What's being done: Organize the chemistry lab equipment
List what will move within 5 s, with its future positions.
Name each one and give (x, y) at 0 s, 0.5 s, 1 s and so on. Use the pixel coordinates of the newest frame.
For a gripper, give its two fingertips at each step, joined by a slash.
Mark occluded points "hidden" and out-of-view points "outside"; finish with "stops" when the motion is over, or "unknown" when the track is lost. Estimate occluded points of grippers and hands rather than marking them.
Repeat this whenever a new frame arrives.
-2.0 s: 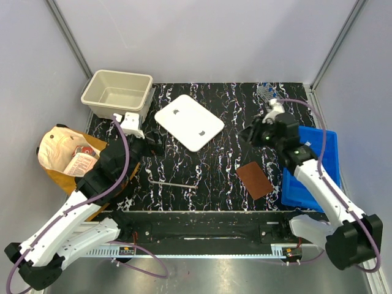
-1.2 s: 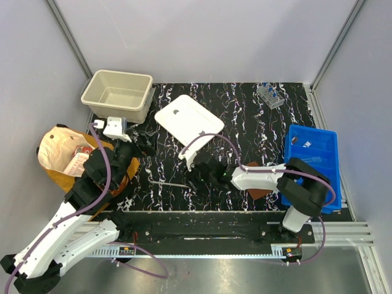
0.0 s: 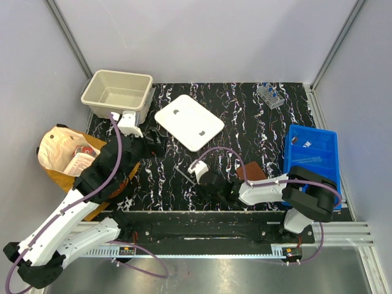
long glass rod: (192, 182) (198, 178) (197, 175) (195, 174) (193, 175) (193, 156) (171, 123) (132, 83) (118, 90) (119, 96) (120, 96)
robot's left gripper: (146, 136)/(167, 137) (164, 163)/(182, 162) (177, 173)/(191, 171) (186, 174)/(197, 171) (192, 173)/(196, 171) (195, 170)/(195, 170) (169, 108)/(170, 108) (133, 83)/(133, 82) (117, 87)/(117, 87) (120, 94)/(120, 93) (118, 97)/(122, 92)
robot's right gripper: (200, 188)/(200, 188) (203, 186)/(203, 186) (204, 185)/(204, 185) (200, 182)/(200, 182) (198, 182)/(198, 182) (197, 182)/(200, 181) (204, 177)/(218, 172) (210, 179)/(225, 174) (212, 178)/(229, 172) (212, 176)/(230, 170) (214, 174)/(231, 168)

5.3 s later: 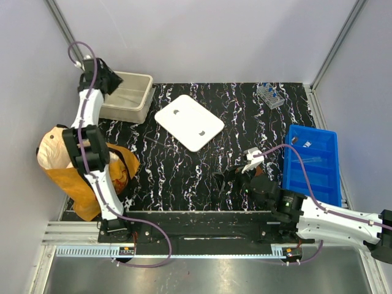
robot's left gripper: (117, 86)/(122, 80) (111, 78)/(121, 73) (140, 134)/(151, 129) (151, 139)/(160, 131) (153, 138)/(157, 132) (153, 144)/(156, 139) (154, 147)/(156, 142) (153, 146)/(155, 141) (155, 146)/(156, 142) (156, 145)/(156, 145) (156, 146)/(156, 146)
robot's right gripper: (214, 173)/(232, 166) (219, 175)/(238, 169) (219, 177)/(237, 172) (220, 177)/(237, 172) (221, 177)/(238, 173) (221, 177)/(238, 173) (222, 178)/(239, 174) stops

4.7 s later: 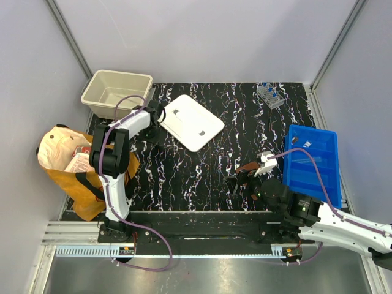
thin metal spatula: (160, 145) (160, 146) (158, 135) (145, 112) (119, 95) (123, 97) (124, 98) (124, 98) hidden (124, 98) (124, 98)
robot's left gripper: (156, 145)/(156, 145) (154, 146)/(154, 146) (148, 133)/(148, 133) (130, 98)/(130, 98) (104, 89)/(104, 89) (113, 89)/(113, 89) (114, 90)/(115, 89) (117, 67)/(133, 57) (138, 110)/(158, 107) (161, 139)/(176, 141) (155, 137)/(172, 138)
robot's right gripper: (225, 178)/(242, 174) (225, 178)/(241, 174) (224, 179)/(241, 174) (223, 179)/(240, 174) (222, 177)/(240, 173) (218, 176)/(237, 171) (217, 175)/(236, 169) (217, 163)/(238, 160) (245, 132)/(267, 135) (265, 119)/(276, 121) (267, 125)/(273, 126)

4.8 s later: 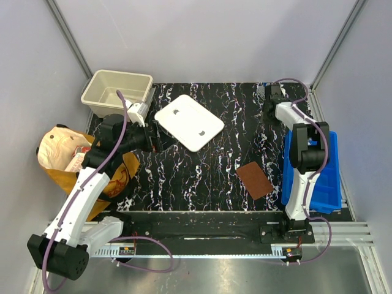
metal tweezers: (270, 120) (270, 120) (270, 120) (264, 122) (229, 126) (211, 129) (210, 130) (185, 114) (141, 88) (119, 92) (118, 98)
robot's left gripper: (160, 138)/(176, 140) (152, 136)/(168, 136) (150, 136)/(166, 135) (149, 136)/(165, 135) (171, 139)/(186, 139) (196, 131)/(211, 132) (206, 133)/(210, 133) (199, 121)/(199, 121) (139, 85)/(139, 84) (118, 92)/(120, 91) (120, 90)/(126, 86)
robot's right gripper: (267, 124)/(275, 125) (267, 127)/(273, 128) (268, 130)/(268, 130) (259, 137)/(259, 137) (226, 142)/(226, 142) (212, 144)/(212, 144) (210, 147)/(210, 147) (207, 149)/(219, 148) (217, 149)/(231, 148) (217, 153)/(232, 152) (215, 150)/(232, 149)

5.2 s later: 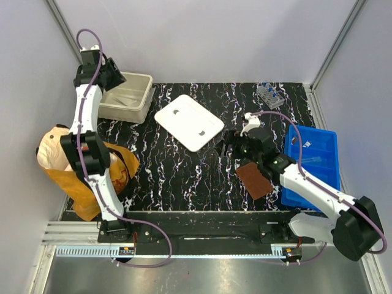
white plastic lid: (189, 123) (189, 123) (189, 123) (189, 123) (189, 123) (193, 125) (199, 129) (204, 132) (200, 141) (200, 144) (198, 146)
robot's left gripper: (118, 84)/(125, 80) (161, 90)/(173, 90) (195, 127)/(205, 131) (204, 136)/(212, 141) (203, 140)/(209, 145) (204, 141)/(207, 143) (209, 142)/(209, 142) (215, 140)/(215, 140) (210, 149)/(210, 149) (209, 153)/(209, 153) (210, 154)/(210, 154)
robot's right gripper: (215, 147)/(232, 146) (220, 143)/(237, 142) (243, 148)/(260, 148) (253, 150)/(269, 150) (254, 151)/(271, 151) (254, 151)/(271, 151) (254, 151)/(272, 148) (229, 151)/(246, 136) (227, 160)/(233, 138) (226, 157)/(226, 137) (219, 154)/(217, 138)

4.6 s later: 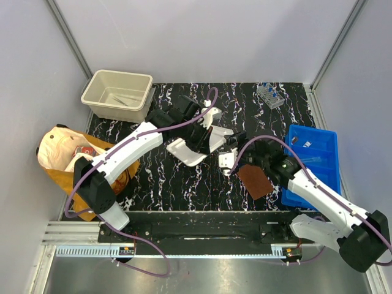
long glass rod: (120, 97) (120, 97) (120, 97) (120, 97) hidden (120, 97) (121, 97) (122, 97) (130, 100) (138, 104) (137, 104)
thin metal spatula: (124, 98) (124, 98) (124, 98) (124, 98) hidden (124, 98) (124, 98) hidden hidden (143, 105) (140, 105)
metal tweezers: (118, 100) (118, 100) (118, 100) (118, 100) hidden (118, 100) (118, 100) hidden hidden (136, 105) (134, 105)
white plastic lid: (200, 145) (198, 146) (195, 148) (198, 140) (213, 128) (224, 115) (229, 107) (229, 107) (217, 98) (197, 83) (161, 80)
beige plastic bin: (118, 96) (118, 96) (118, 96) (118, 96) (118, 96) (118, 96) (119, 95) (120, 95) (128, 99) (135, 102) (135, 102)
robot's left gripper: (209, 153)/(209, 153) (210, 154)/(210, 154) (199, 127)/(208, 132) (165, 101)/(181, 105) (137, 94)/(154, 95) (132, 91)/(146, 91) (141, 100)/(151, 100) (147, 99)/(153, 99) (158, 105)/(163, 106) (144, 85)/(156, 84) (109, 82)/(123, 78)
robot's right gripper: (225, 156)/(224, 137) (217, 152)/(214, 139) (214, 154)/(214, 152) (213, 150)/(214, 148) (220, 139)/(222, 139) (233, 127)/(235, 127) (234, 122)/(236, 122) (233, 122)/(235, 122) (229, 114)/(231, 114) (205, 99)/(206, 99) (171, 89)/(172, 90)

